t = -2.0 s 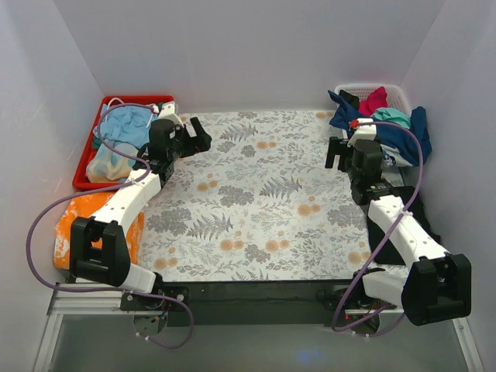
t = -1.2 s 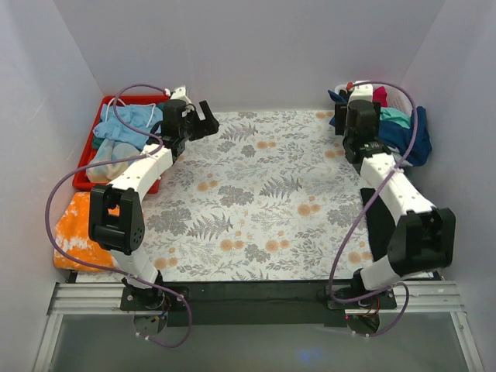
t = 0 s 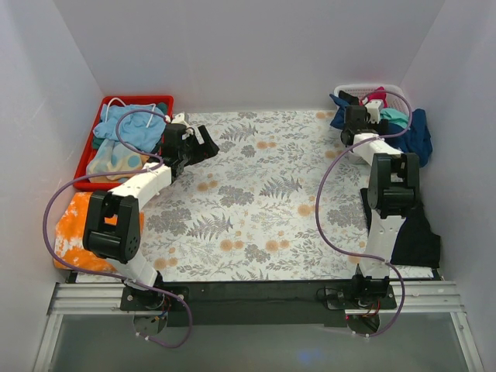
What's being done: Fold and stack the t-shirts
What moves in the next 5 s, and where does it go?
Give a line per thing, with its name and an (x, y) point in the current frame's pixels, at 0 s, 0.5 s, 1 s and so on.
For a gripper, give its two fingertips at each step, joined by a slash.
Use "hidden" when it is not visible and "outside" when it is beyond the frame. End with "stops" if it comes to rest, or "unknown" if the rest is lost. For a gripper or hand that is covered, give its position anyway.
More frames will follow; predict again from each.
navy blue Mickey Mouse t-shirt: (384, 132) (384, 133) (368, 120) (316, 138) (283, 181) (282, 190) (282, 190) (280, 190) (255, 180) (208, 185) (199, 191)
robot's left gripper: (199, 156)/(219, 148) (200, 156)/(219, 148) (200, 157)/(219, 150) (199, 160)/(217, 152) (211, 174)/(227, 168) (236, 198)/(249, 196) (254, 203)/(265, 200) (250, 194)/(252, 194) (215, 138)/(217, 138) (173, 137)/(175, 136) (173, 145)/(175, 144)
robot's right gripper: (376, 143)/(389, 145) (374, 142)/(374, 142) (357, 103)/(357, 103) (296, 118)/(296, 118) (291, 182)/(291, 182) (304, 188)/(304, 188) (302, 189)/(302, 189) (299, 189)/(309, 190) (297, 182)/(318, 184) (276, 194)/(292, 193) (236, 211)/(244, 206)

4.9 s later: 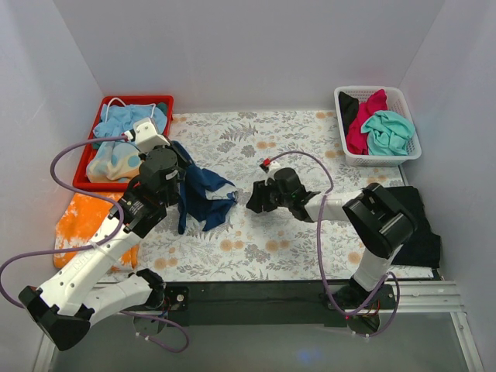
navy blue Mickey Mouse t-shirt: (199, 191) (198, 191) (200, 189) (216, 172) (242, 161) (262, 183) (265, 152) (267, 141) (271, 146) (268, 155) (262, 167)
robot's left gripper: (174, 144)/(176, 143) (171, 146)/(173, 145) (167, 148)/(170, 147) (157, 134)/(159, 133) (135, 118)/(137, 117) (147, 115)/(149, 114) (176, 111)/(178, 110) (167, 86)/(169, 85) (182, 71)/(184, 70) (177, 53)/(179, 51) (183, 104)/(185, 103)
robot's right gripper: (246, 205)/(256, 201) (222, 209)/(230, 203) (227, 198)/(227, 198) (273, 154)/(273, 154) (340, 122)/(340, 122) (360, 120)/(360, 120) (341, 121)/(341, 121) (367, 100)/(367, 100) (354, 89)/(354, 89) (354, 72)/(354, 72) (337, 155)/(337, 155)

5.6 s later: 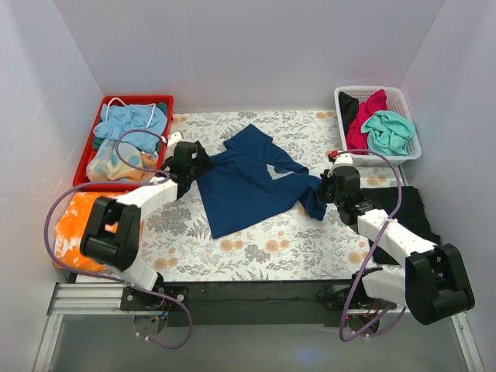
navy blue Mickey Mouse t-shirt: (255, 181) (255, 181) (255, 181) (255, 181) (250, 185) (244, 189) (246, 194) (252, 197) (259, 200) (262, 207) (263, 209)
robot's left gripper: (192, 171)/(210, 162) (205, 209)/(218, 203) (210, 236)/(225, 231) (218, 230)/(220, 229) (194, 217)/(196, 216) (160, 206)/(162, 205) (147, 199)/(148, 197) (142, 197)/(143, 195) (148, 192)/(150, 191) (166, 202)/(168, 201) (168, 205)/(170, 204)
robot's right gripper: (319, 188)/(319, 188) (313, 193)/(313, 193) (314, 196)/(314, 196) (316, 197)/(316, 197) (306, 198)/(317, 197) (301, 209)/(315, 206) (305, 229)/(316, 228) (321, 225)/(321, 225) (340, 215)/(340, 215) (325, 218)/(335, 219) (304, 208)/(324, 207)

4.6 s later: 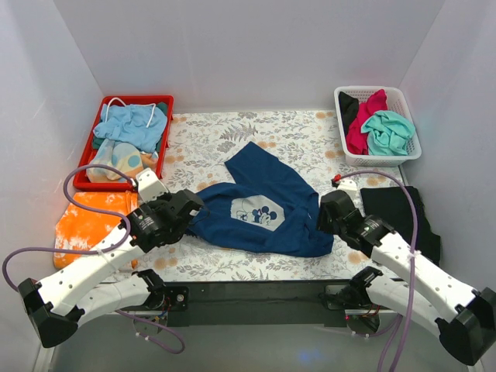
navy blue Mickey Mouse t-shirt: (263, 209) (263, 209) (263, 209) (263, 209) (263, 209) (263, 209) (263, 209) (264, 204) (257, 187) (243, 161) (265, 139)
robot's left gripper: (167, 204)/(169, 203) (168, 205)/(170, 204) (167, 206)/(168, 205) (166, 207)/(168, 206) (166, 207)/(168, 206) (166, 207)/(168, 206) (165, 207)/(167, 206) (166, 204)/(168, 203) (157, 171)/(159, 170) (147, 105)/(149, 104) (160, 89)/(162, 88)
robot's right gripper: (318, 220)/(328, 221) (303, 206)/(318, 205) (304, 206)/(312, 205) (298, 207)/(304, 207) (298, 208)/(303, 207) (299, 207)/(309, 206) (300, 211)/(300, 211) (312, 193)/(312, 193) (331, 173)/(331, 173) (362, 107)/(362, 107) (345, 53)/(345, 53)

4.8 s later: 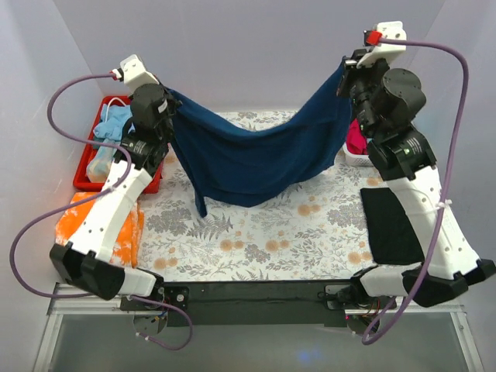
navy blue Mickey Mouse t-shirt: (256, 150) (275, 129) (267, 141) (250, 151) (268, 82) (265, 122) (262, 167) (263, 178) (264, 189) stops
robot's left gripper: (163, 88)/(165, 87) (152, 81)/(154, 80) (103, 56)/(105, 55) (163, 78)/(164, 77) (157, 28)/(159, 26) (181, 154)/(182, 153) (180, 210)/(182, 209) (176, 208)/(177, 207) (171, 212)/(172, 211) (161, 208)/(162, 207) (163, 216)/(164, 214)
robot's right gripper: (346, 57)/(346, 57) (397, 45)/(397, 45) (448, 49)/(448, 49) (343, 34)/(343, 34) outside (340, 161)/(340, 161) (349, 203)/(349, 203) (352, 211)/(352, 211) (357, 207)/(357, 207) (359, 204)/(359, 204) (358, 208)/(358, 208)

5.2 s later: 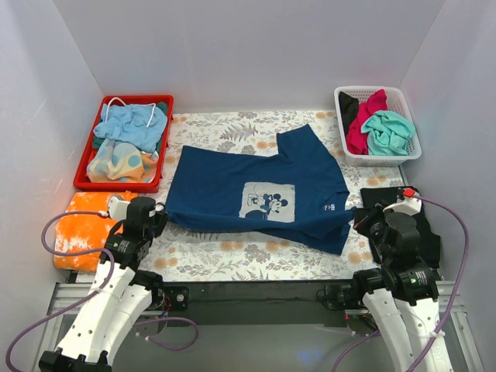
robot's left gripper: (163, 214)/(164, 213) (166, 199)/(167, 198) (168, 199)/(174, 191) (165, 190)/(178, 172) (174, 199)/(188, 183) stops
robot's right gripper: (356, 208)/(356, 208) (346, 199)/(346, 199) (341, 193)/(341, 193) (335, 189)/(344, 192) (325, 208)/(331, 210) (315, 222)/(321, 224) (315, 223)/(315, 223) (311, 202)/(311, 202) (308, 195)/(311, 196) (312, 220)/(319, 222) (311, 222)/(316, 223)

